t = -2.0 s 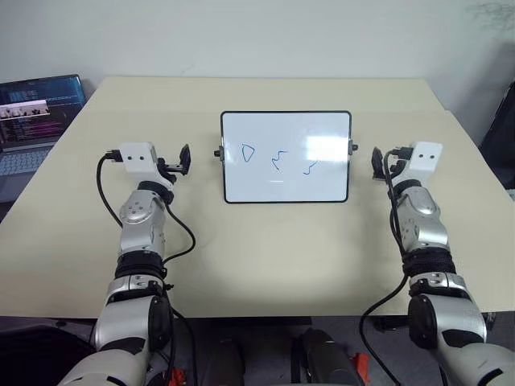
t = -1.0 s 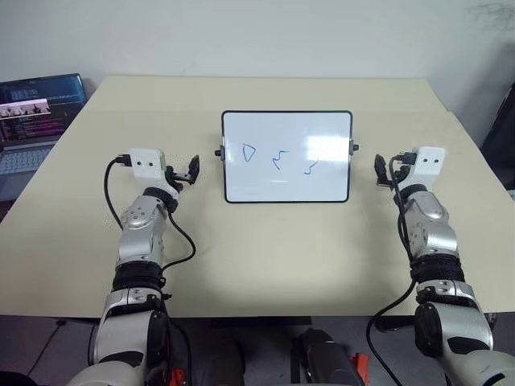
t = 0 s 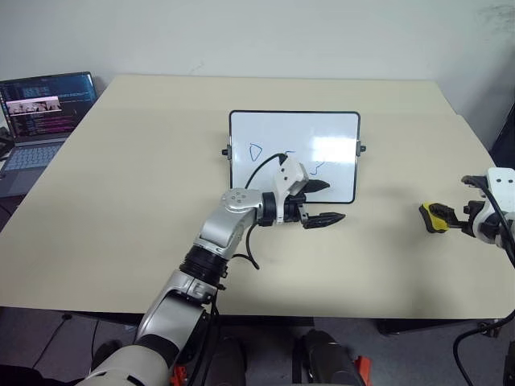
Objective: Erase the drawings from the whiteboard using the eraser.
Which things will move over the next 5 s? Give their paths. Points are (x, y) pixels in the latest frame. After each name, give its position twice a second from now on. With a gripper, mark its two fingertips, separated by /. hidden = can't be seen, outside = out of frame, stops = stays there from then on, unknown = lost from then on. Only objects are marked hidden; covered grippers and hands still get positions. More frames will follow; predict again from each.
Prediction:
yellow and black eraser: (435, 219) (435, 219) (435, 219) (435, 219) (435, 219) (435, 219) (435, 219) (435, 217) (432, 183) (372, 141) (270, 124)
left gripper: (346, 216)/(331, 186) (347, 223)/(332, 192) (340, 222)/(325, 193) (339, 223)/(324, 194) (339, 223)/(324, 193) (339, 223)/(324, 193) (339, 224)/(324, 194) (339, 225)/(323, 195) (293, 200)/(277, 171) (238, 187)/(218, 161) (226, 180)/(202, 155)
right gripper: (430, 207)/(463, 179) (422, 213)/(454, 187) (418, 216)/(450, 190) (416, 211)/(447, 184) (411, 215)/(441, 188) (428, 203)/(459, 168) (427, 216)/(446, 198) (428, 217)/(441, 208) (425, 187)/(437, 179) (367, 147)/(377, 138) (265, 131)/(274, 120)

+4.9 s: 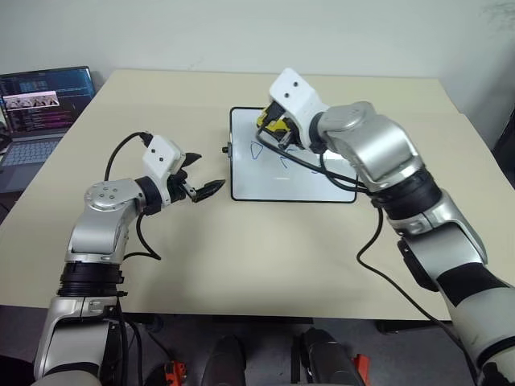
yellow and black eraser: (274, 124) (258, 129) (253, 145) (250, 164) (261, 150) (358, 158) (362, 152) (342, 147) (316, 143) (293, 134) (299, 133)
left gripper: (226, 180)/(202, 155) (227, 181)/(204, 155) (229, 187)/(207, 161) (229, 190)/(208, 164) (233, 190)/(211, 164) (231, 180)/(212, 150) (230, 181)/(210, 151) (233, 182)/(214, 153) (238, 183)/(219, 155) (246, 187)/(228, 158) (247, 190)/(228, 162)
right gripper: (269, 131)/(278, 120) (253, 135)/(263, 124) (248, 151)/(258, 139) (245, 170)/(255, 158) (256, 155)/(266, 145) (355, 163)/(363, 152) (358, 159)/(368, 147) (338, 154)/(348, 143) (313, 149)/(322, 138) (290, 140)/(299, 129) (294, 139)/(303, 129)

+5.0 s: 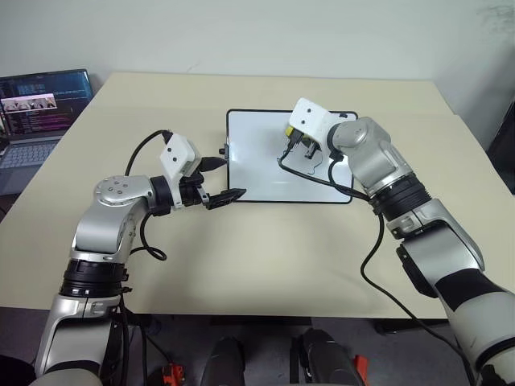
yellow and black eraser: (299, 133) (291, 178) (288, 170) (297, 138) (282, 179) (353, 140) (389, 157) (377, 143) (366, 137) (348, 144) (338, 149)
left gripper: (247, 190)/(228, 162) (244, 188)/(224, 159) (244, 188)/(224, 159) (245, 190)/(225, 162) (245, 191)/(225, 162) (229, 179)/(211, 147) (229, 176)/(210, 144) (229, 176)/(210, 144) (230, 177)/(212, 144) (238, 179)/(220, 147) (246, 183)/(229, 151)
right gripper: (294, 139)/(303, 129) (286, 183)/(296, 172) (283, 176)/(293, 165) (292, 143)/(302, 132) (278, 185)/(287, 174) (351, 146)/(361, 135) (385, 163)/(398, 151) (371, 151)/(385, 137) (360, 145)/(374, 130) (344, 152)/(356, 139) (333, 155)/(343, 144)

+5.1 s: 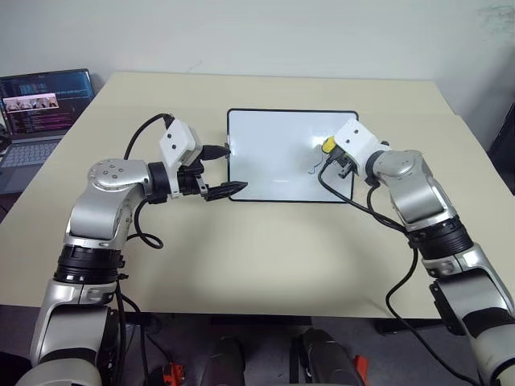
yellow and black eraser: (336, 150) (324, 169) (317, 191) (338, 146) (307, 188) (320, 166) (377, 155) (441, 182) (444, 220) (440, 219) (441, 216)
left gripper: (248, 183)/(231, 151) (249, 184)/(231, 152) (249, 183)/(232, 151) (250, 183)/(233, 150) (252, 183)/(235, 150) (252, 183)/(235, 150) (286, 189)/(274, 154) (346, 212)/(339, 172) (367, 231)/(362, 191) (357, 236)/(351, 198) (354, 235)/(349, 197)
right gripper: (331, 155)/(340, 145) (319, 175)/(329, 163) (312, 196)/(322, 185) (333, 151)/(343, 140) (303, 194)/(312, 183) (315, 172)/(325, 161) (371, 161)/(383, 151) (434, 189)/(449, 180) (439, 223)/(451, 217) (435, 221)/(447, 214) (438, 216)/(450, 210)

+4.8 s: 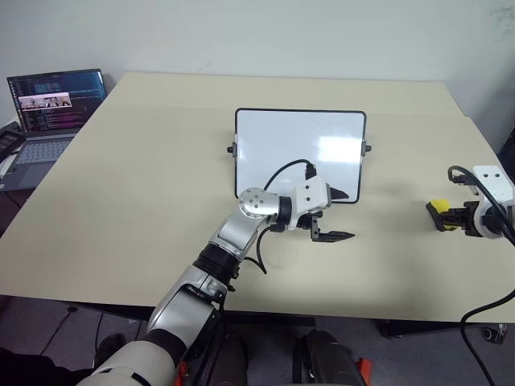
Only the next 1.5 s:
left gripper: (355, 235)/(349, 197) (353, 234)/(348, 197) (345, 223)/(336, 187) (306, 166)/(283, 138)
right gripper: (438, 216)/(450, 210) (437, 217)/(449, 211) (431, 209)/(450, 197) (411, 171)/(441, 155)

